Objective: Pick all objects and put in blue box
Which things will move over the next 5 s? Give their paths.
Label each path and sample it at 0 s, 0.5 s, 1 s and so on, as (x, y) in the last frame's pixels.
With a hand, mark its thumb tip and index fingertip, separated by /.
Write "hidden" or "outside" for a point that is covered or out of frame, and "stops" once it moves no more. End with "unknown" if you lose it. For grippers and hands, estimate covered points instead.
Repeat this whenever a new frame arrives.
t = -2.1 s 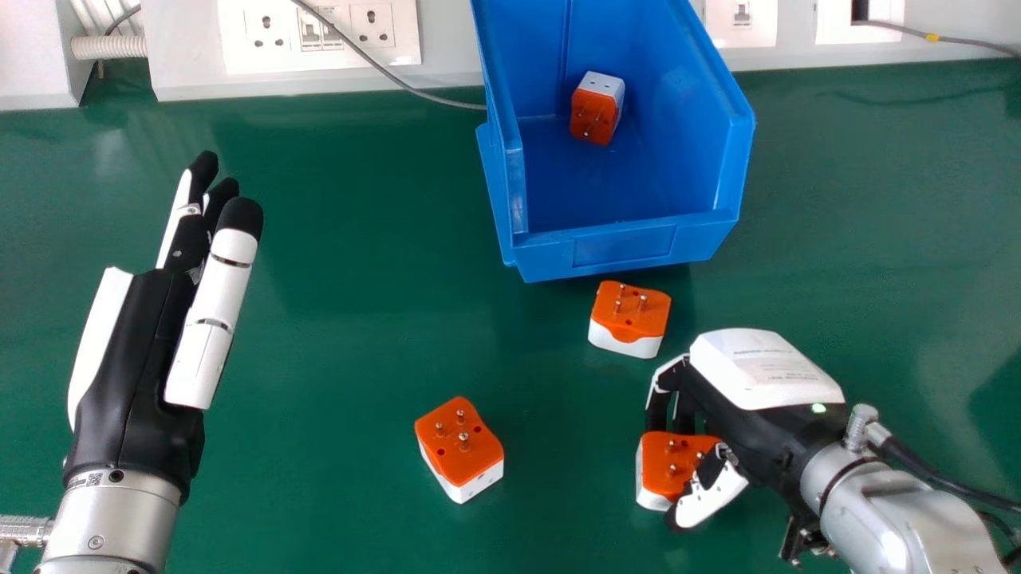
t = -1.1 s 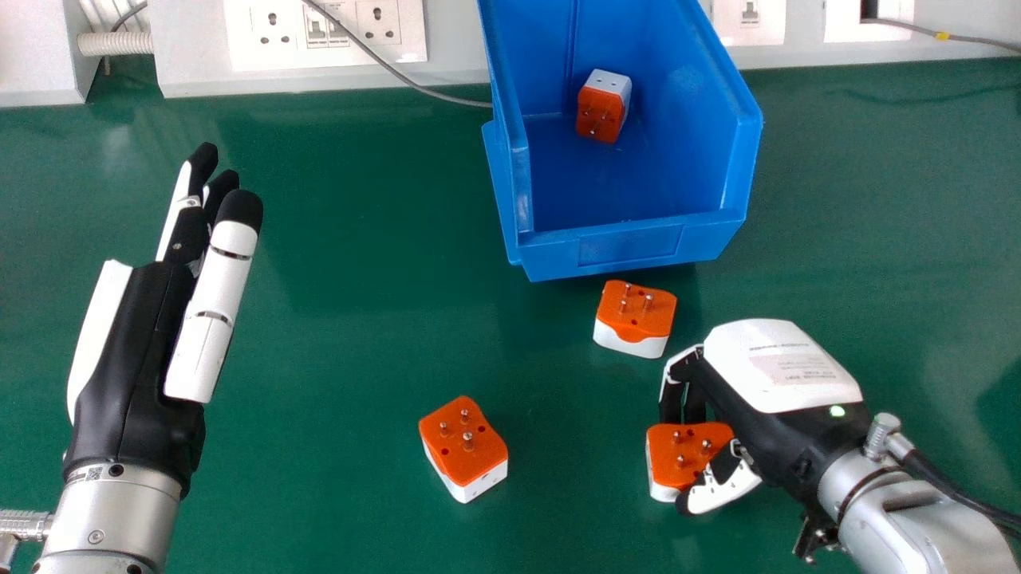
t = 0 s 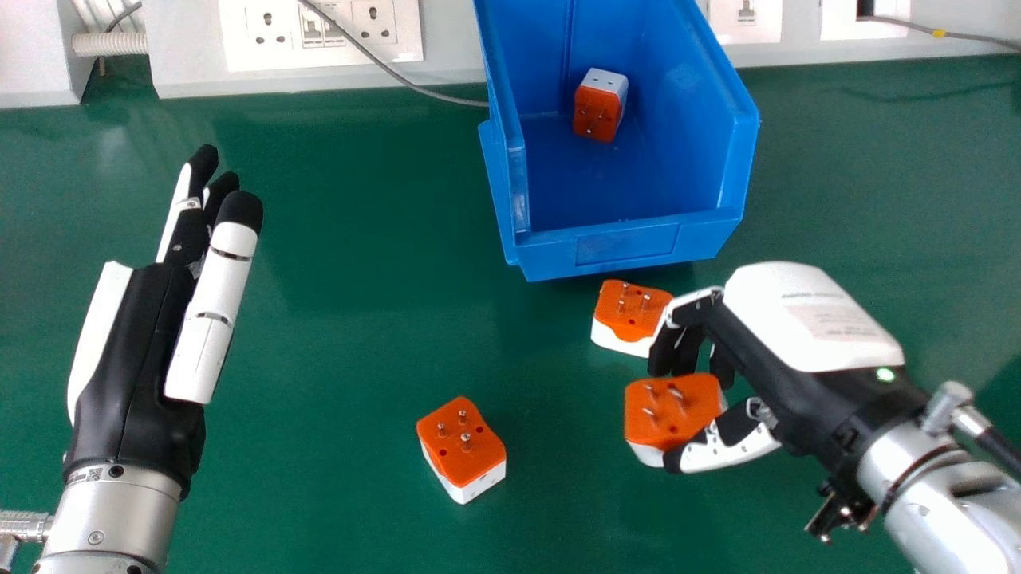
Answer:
orange and white plug adapter: (675, 419) (640, 395) (640, 395) (640, 395) (639, 393) (637, 388) (636, 380) stops
right robot hand: (672, 461)/(657, 370) (662, 395)/(653, 297) (659, 383)/(653, 285) (663, 417)/(653, 320) (662, 447)/(653, 355) (655, 464)/(652, 377) (651, 478)/(645, 364) (651, 486)/(638, 335) (648, 491)/(635, 336) (642, 494)/(628, 340) (635, 494)/(621, 342)

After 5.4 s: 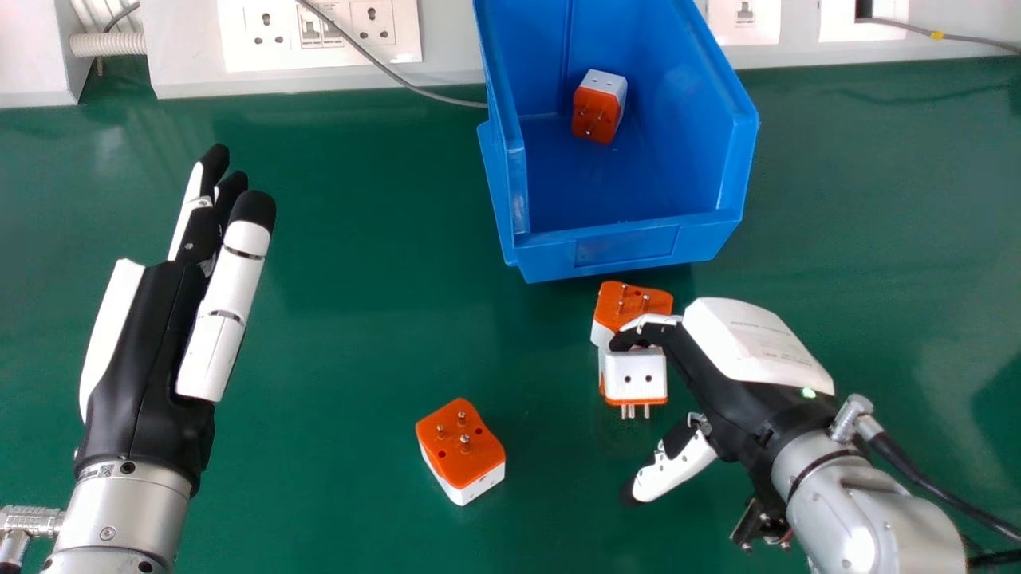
orange and white plug adapter: (633, 375) (632, 366) (631, 379) (634, 411) (636, 422) (638, 433) (641, 449) (641, 458) (643, 458) (635, 447) (632, 442)
right robot hand: (630, 494)/(616, 343) (630, 484)/(614, 336) (626, 490)/(607, 349) (622, 510)/(602, 374) (627, 515)/(604, 381) (631, 519)/(606, 388) (654, 529)/(609, 405) (661, 527)/(610, 413) (656, 521)/(613, 413) (647, 510)/(609, 407) (644, 504)/(609, 402)

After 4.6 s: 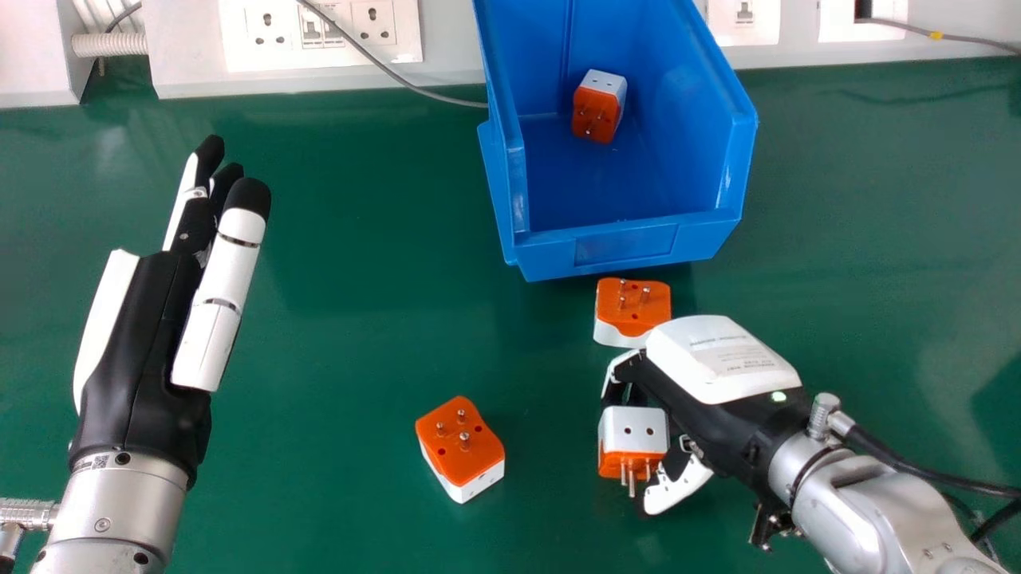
orange and white plug adapter: (633, 445) (632, 442) (636, 446) (637, 430) (651, 391) (653, 327) (649, 254) (641, 159) (619, 151) (596, 142) (597, 139)
left robot hand: (252, 188)/(214, 143) (252, 190)/(215, 148) (255, 190)/(219, 147) (255, 188)/(218, 145) (252, 189)/(215, 145) (252, 191)/(215, 147) (252, 190)/(215, 143) (258, 196)/(220, 148) (263, 198)/(223, 149) stops
right robot hand: (644, 507)/(608, 405) (644, 504)/(609, 402) (647, 508)/(612, 406) (645, 497)/(612, 390) (652, 463)/(623, 348) (648, 405)/(629, 276) (640, 327)/(632, 193) (630, 233)/(629, 100) (613, 216)/(610, 96) (595, 199)/(592, 92) (597, 196)/(601, 90)

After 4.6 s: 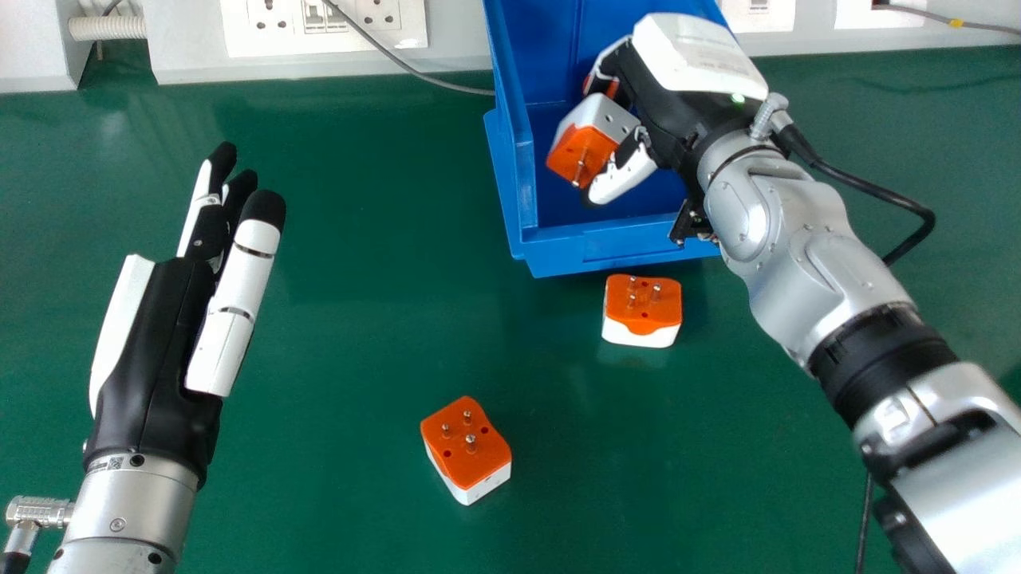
orange and white plug adapter: (592, 140) (599, 139) (604, 136) (608, 137) (610, 143) (612, 151) (578, 157) (547, 107) stops
left robot hand: (268, 201)/(227, 150) (266, 207)/(229, 158) (266, 209)/(232, 160) (266, 209)/(234, 159) (266, 209)/(234, 159) (266, 208)/(233, 159) (265, 208)/(232, 160) (266, 209)/(233, 162) stops
right robot hand: (592, 196)/(589, 91) (599, 196)/(605, 90) (603, 193)/(614, 87) (606, 194)/(620, 88) (609, 197)/(623, 94) (610, 199)/(621, 101) (616, 193)/(623, 72) (623, 180)/(635, 16) (613, 165)/(628, 6) (579, 129)/(619, 0) (563, 164)/(644, 4)

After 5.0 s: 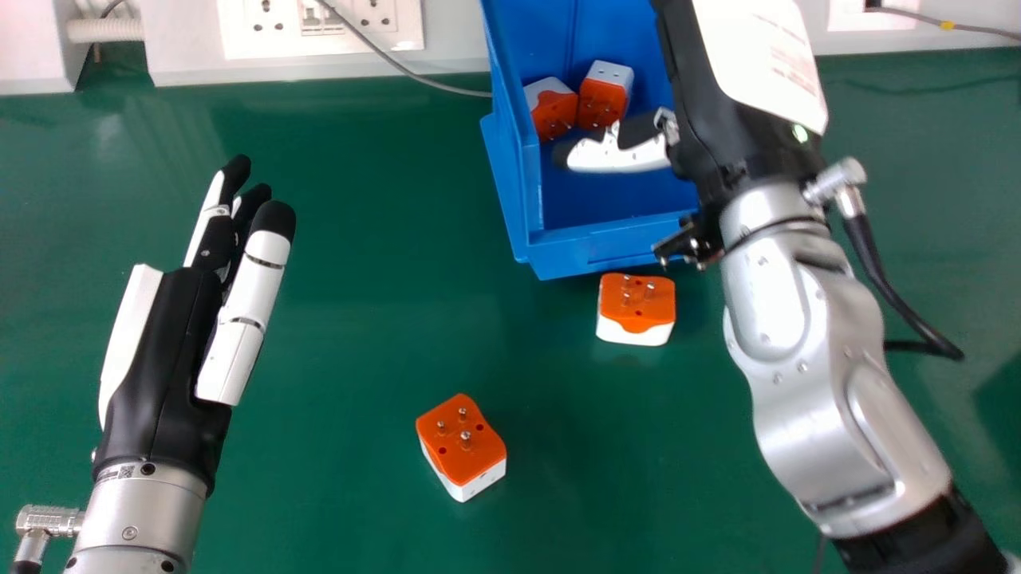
left robot hand: (278, 210)/(241, 163) (274, 214)/(237, 166) (266, 221)/(229, 173) (259, 229)/(222, 180) (257, 231)/(222, 180) (248, 233)/(214, 185) (249, 231)/(212, 183) (251, 228)/(214, 180) (252, 226)/(215, 177) (252, 223)/(215, 175) (255, 216)/(218, 168)
right robot hand: (562, 156)/(641, 0) (584, 278)/(683, 60) (592, 391)/(689, 158) (569, 468)/(658, 265) (571, 426)/(682, 278) (596, 391)/(719, 264) (600, 376)/(732, 255) (589, 354)/(730, 253) (577, 345)/(714, 249) (569, 340)/(705, 247) (562, 344)/(696, 249)

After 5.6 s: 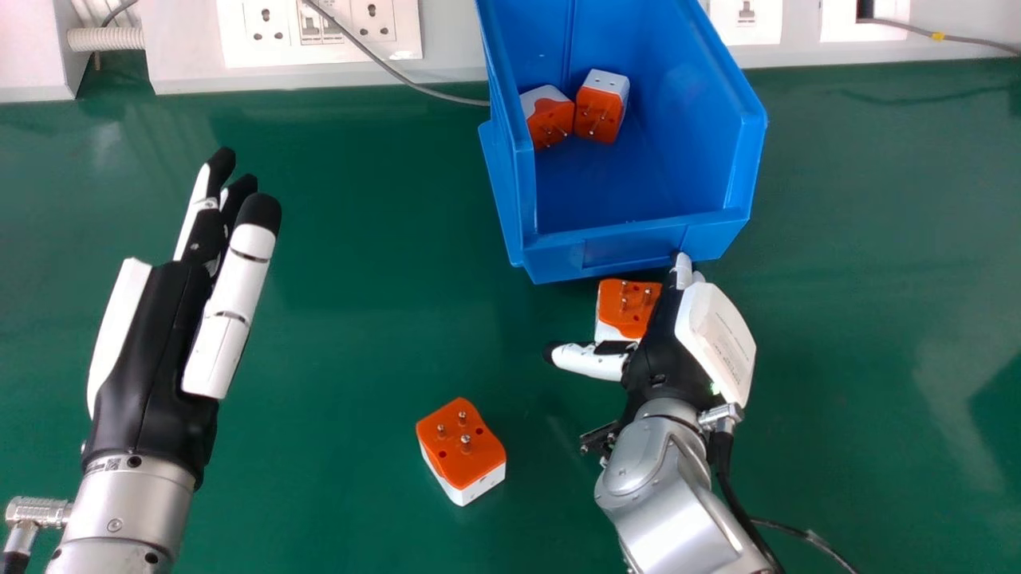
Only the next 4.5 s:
orange and white plug adapter: (633, 316) (633, 316) (633, 316) (629, 319) (608, 336) (603, 348) (607, 348) (620, 344) stops
left robot hand: (263, 204)/(225, 155) (268, 199)/(234, 150) (263, 198)/(233, 152) (262, 201)/(234, 157) (258, 201)/(230, 159) (257, 198)/(230, 157) (255, 191)/(229, 151) stops
right robot hand: (552, 354)/(678, 254) (557, 354)/(679, 252) (561, 355)/(677, 254) (566, 360)/(664, 266) (566, 360)/(626, 301) (567, 361)/(618, 311) (571, 362)/(622, 309) (587, 363)/(635, 307) (600, 375)/(644, 312) (604, 383)/(643, 318)

